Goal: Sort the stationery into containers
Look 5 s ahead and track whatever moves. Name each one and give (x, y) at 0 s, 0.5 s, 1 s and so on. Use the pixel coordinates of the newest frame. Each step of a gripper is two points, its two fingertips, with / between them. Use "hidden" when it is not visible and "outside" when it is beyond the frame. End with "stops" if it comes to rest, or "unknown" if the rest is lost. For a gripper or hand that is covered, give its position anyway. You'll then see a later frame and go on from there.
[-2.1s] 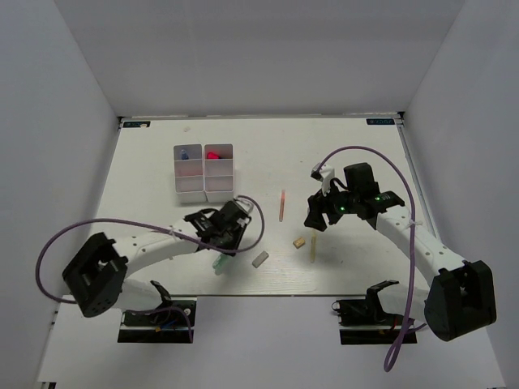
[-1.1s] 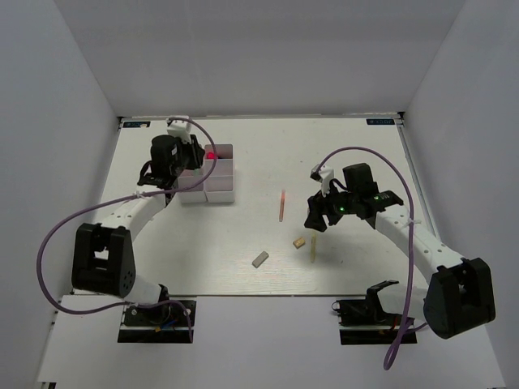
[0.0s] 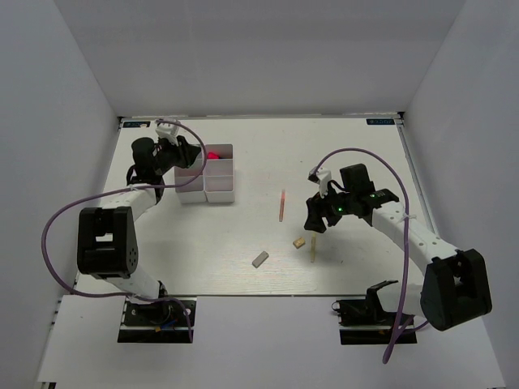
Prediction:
small white stapler: hidden hidden hidden (312, 216) (312, 216) (312, 216) (312, 216) (312, 216) (292, 186) (255, 162) hidden
robot's left gripper: (193, 146)/(200, 148) (194, 153)/(200, 155) (189, 152)/(203, 158) (221, 170)/(238, 178) (196, 237)/(218, 247) (194, 239)/(216, 249) (194, 238)/(216, 249) (194, 238)/(216, 249) (191, 236)/(213, 247) (171, 228)/(197, 234) (167, 227)/(194, 232)
robot's right gripper: (305, 226)/(315, 215) (305, 227)/(315, 216) (304, 226)/(315, 215) (311, 213)/(324, 205) (313, 216)/(327, 212) (303, 224)/(321, 221) (308, 220)/(320, 218) (313, 222)/(321, 220) (302, 206)/(309, 203) (258, 165)/(259, 157) (234, 168)/(233, 159)

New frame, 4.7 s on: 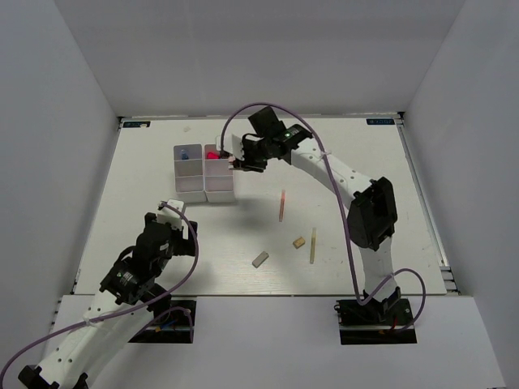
small white stapler: (237, 165) hidden hidden hidden hidden (216, 172) stops
orange pen: (282, 205) (282, 205) (282, 205) (282, 205) (282, 205) (282, 205) (282, 205) (282, 205) (283, 206) (268, 195) (251, 187)
robot's left gripper: (168, 227)/(195, 233) (167, 227)/(194, 232) (167, 227)/(194, 232) (167, 227)/(194, 232) (196, 235)/(196, 235) (219, 243)/(230, 252) (205, 240)/(223, 254) (205, 241)/(222, 255) (194, 232)/(214, 245) (160, 221)/(186, 225) (156, 222)/(183, 224)
robot's right gripper: (244, 169)/(244, 160) (226, 168)/(225, 159) (222, 168)/(222, 160) (224, 173)/(223, 156) (228, 158)/(228, 158) (279, 190)/(284, 186) (273, 197)/(281, 195) (278, 200)/(286, 198) (280, 203)/(284, 202) (271, 200)/(271, 200) (229, 175)/(229, 175)

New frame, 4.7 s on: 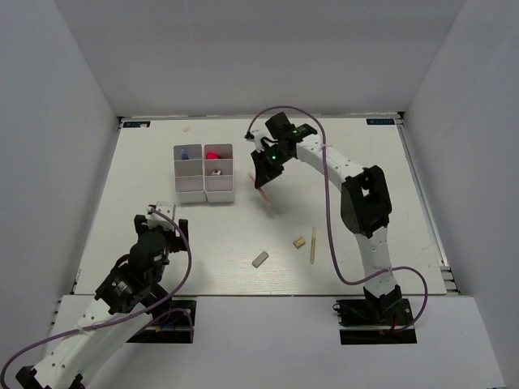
orange pen: (259, 189) (246, 186) (232, 183) (219, 183) (219, 186) stops
robot's right gripper: (256, 187)/(256, 187) (219, 173)/(219, 173) (211, 173)/(211, 173) (214, 176)/(214, 170) (229, 180)/(229, 180) (317, 239)/(311, 235) (326, 252)/(321, 249) (317, 243)/(312, 240) (318, 246)/(312, 242) (313, 248)/(310, 245) (305, 242)/(305, 242)

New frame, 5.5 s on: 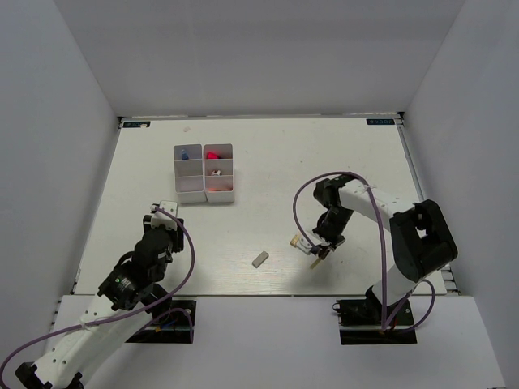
yellow pen: (323, 256) (301, 239) (259, 186) (226, 169) (214, 166) (216, 175) (218, 184) stops
robot's left gripper: (162, 223)/(179, 225) (162, 223)/(179, 225) (162, 223)/(178, 225) (161, 223)/(178, 225) (160, 223)/(177, 225) (160, 223)/(177, 225) (160, 223)/(177, 225) (174, 224)/(174, 224) (225, 238)/(243, 254) (257, 245)/(267, 257) (257, 248)/(265, 256)
robot's right gripper: (320, 258)/(320, 258) (299, 241)/(299, 241) (255, 185)/(255, 185) (221, 166)/(221, 166) (210, 167)/(210, 167) (211, 173)/(211, 173) (214, 181)/(215, 176) (220, 179)/(220, 179) (285, 182)/(285, 182) (311, 217)/(321, 213) (315, 213)/(324, 211)

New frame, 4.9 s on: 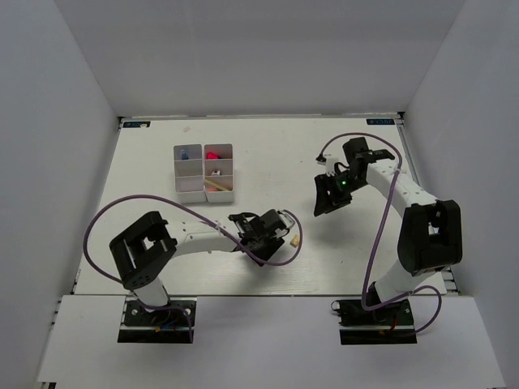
robot's left gripper: (253, 248)/(264, 259) (260, 249)/(263, 253) (211, 193)/(216, 193) (193, 171)/(197, 171) (194, 171)/(197, 172) (193, 173)/(196, 174) (186, 173)/(195, 176) (213, 167)/(219, 171) (273, 228)/(281, 236) (283, 232)/(297, 243) (295, 235)/(302, 241)
robot's right gripper: (315, 214)/(324, 212) (316, 210)/(329, 208) (318, 214)/(319, 214) (313, 217)/(313, 217) (313, 219)/(313, 219) (313, 219)/(313, 219) (313, 219)/(313, 219) (315, 225)/(321, 219) (341, 200)/(341, 200) (345, 198)/(345, 198) (345, 197)/(345, 197)

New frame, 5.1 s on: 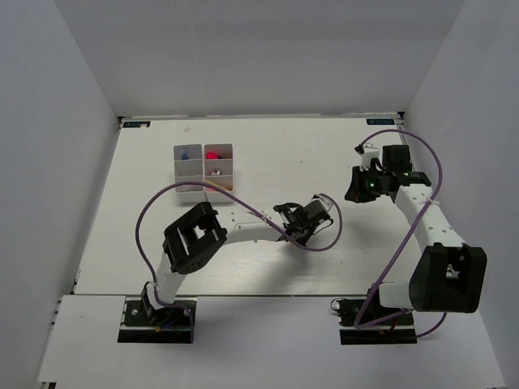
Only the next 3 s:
robot's left gripper: (297, 236)/(300, 238) (251, 218)/(255, 220) (198, 185)/(202, 185) (190, 184)/(195, 184) (190, 180)/(195, 180) (190, 180)/(190, 180) (201, 208)/(224, 215)
robot's right gripper: (346, 197)/(346, 197) (343, 198)/(343, 198) (335, 204)/(337, 203) (334, 205)/(337, 204) (337, 205)/(339, 204) (336, 205)/(339, 205) (342, 198)/(364, 195)

